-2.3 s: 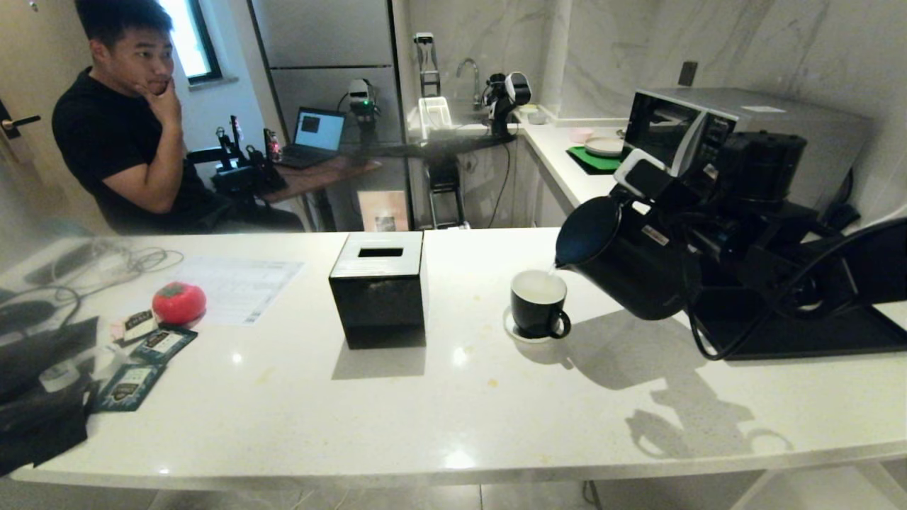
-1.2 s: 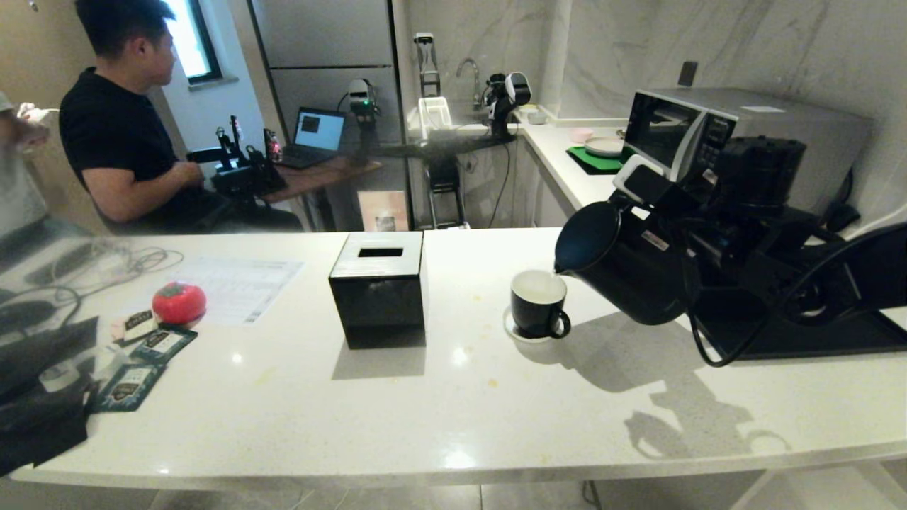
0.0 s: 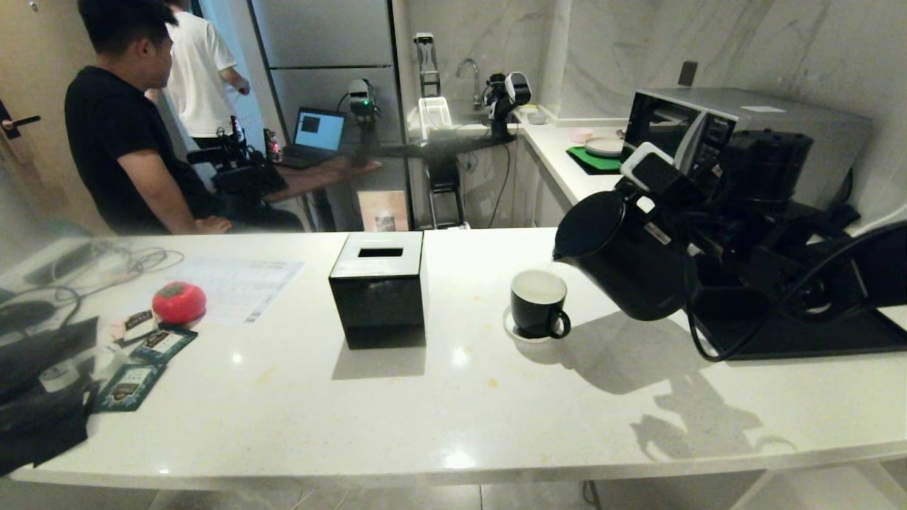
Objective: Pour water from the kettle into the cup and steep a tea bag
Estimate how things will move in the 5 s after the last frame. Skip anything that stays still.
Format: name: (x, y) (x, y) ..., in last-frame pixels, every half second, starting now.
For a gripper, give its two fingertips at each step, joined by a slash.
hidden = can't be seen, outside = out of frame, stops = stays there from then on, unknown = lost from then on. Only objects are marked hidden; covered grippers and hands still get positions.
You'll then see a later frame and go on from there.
black electric kettle: (628, 252) (634, 251) (636, 246) (652, 247) (668, 247) (687, 248) (740, 245) (800, 260) (834, 270) (867, 279) (895, 287)
robot's right gripper: (651, 180)/(662, 169) (660, 180)/(673, 171) (667, 177)/(680, 169) (678, 182)/(693, 174) (697, 177)/(713, 170) (741, 185)/(759, 180) (799, 189)/(819, 186) (872, 207)/(895, 207) outside outside outside

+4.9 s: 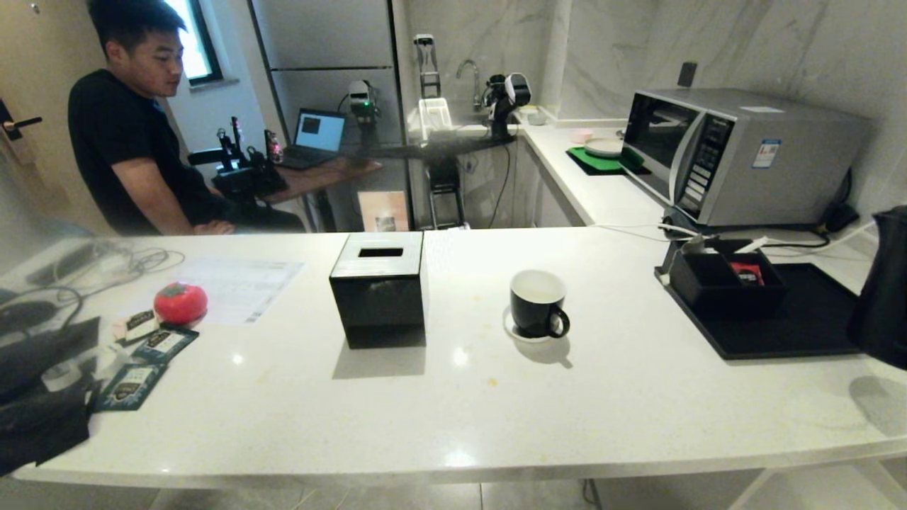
black electric kettle: (896, 288) (893, 282) (891, 276) (888, 271) (877, 269) (871, 273) (866, 272) (861, 271) (856, 268) stops
robot's right gripper: outside outside outside outside outside outside outside outside outside outside (896, 255)/outside

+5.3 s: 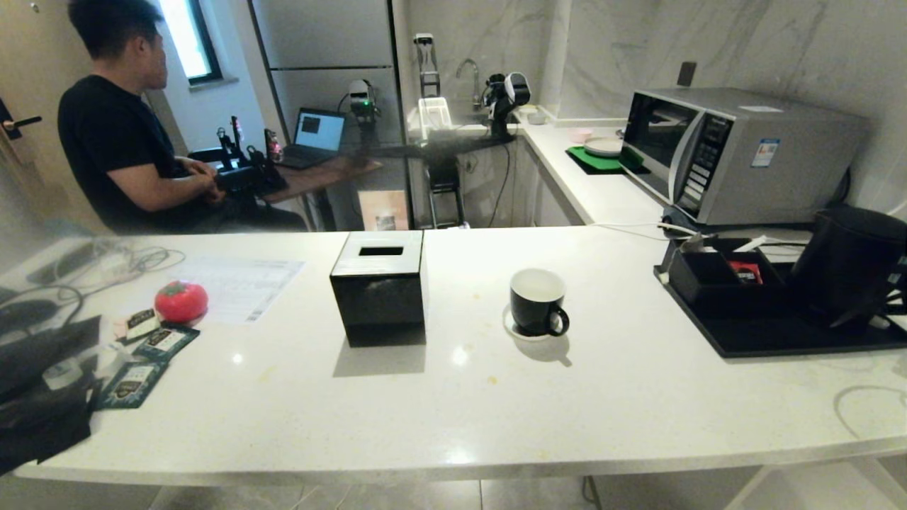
robot's right gripper: (891, 261)/outside (893, 280)/outside (906, 307)/outside outside outside outside outside outside outside outside outside

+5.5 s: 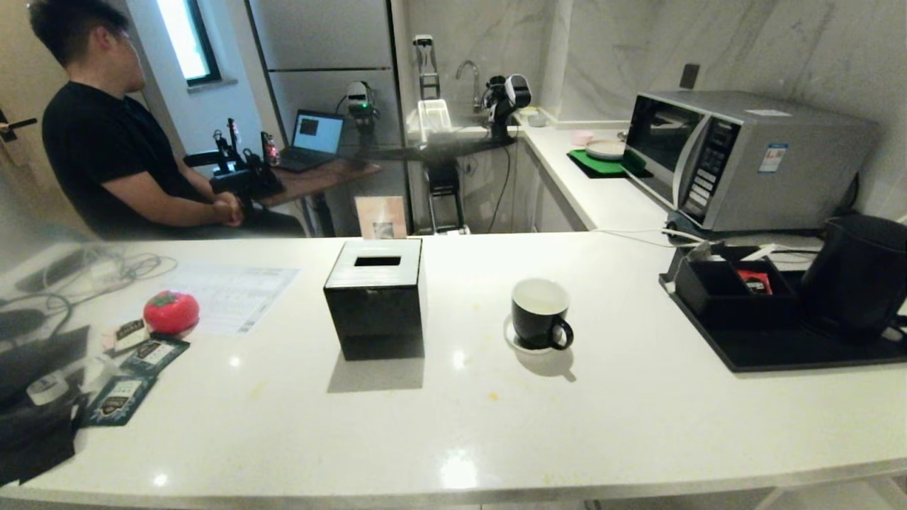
robot's right gripper: outside outside outside outside outside outside (852, 226)/(854, 226) (777, 187)/(779, 187) (743, 190)/(745, 190) (717, 213)/(751, 212) (699, 229)/(751, 227)

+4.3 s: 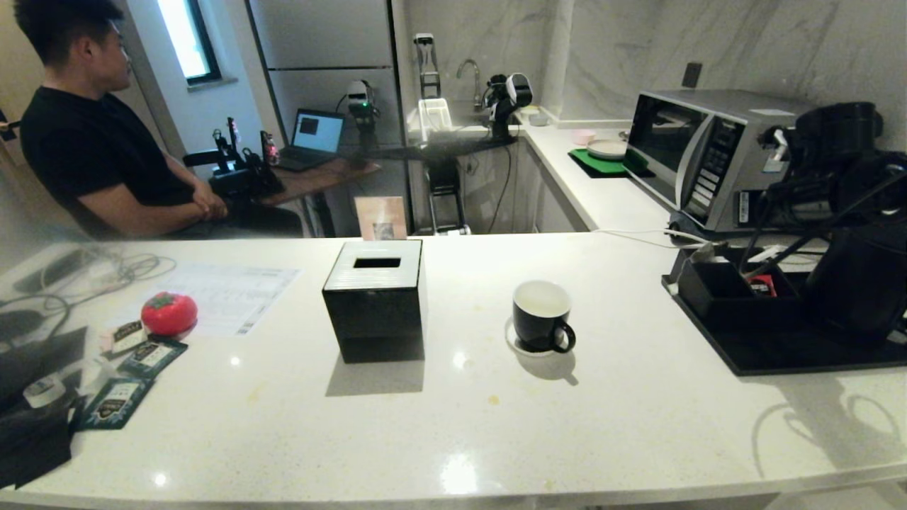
robot's right gripper: (728, 207)/(745, 207) (705, 224)/(751, 222) (692, 234)/(747, 232) (683, 237)/(741, 239) (680, 242)/(738, 244) (680, 242)/(738, 244) (697, 242)/(721, 242) (707, 242)/(708, 242) (708, 239)/(710, 239) (711, 233)/(713, 233) (713, 233)/(714, 233)

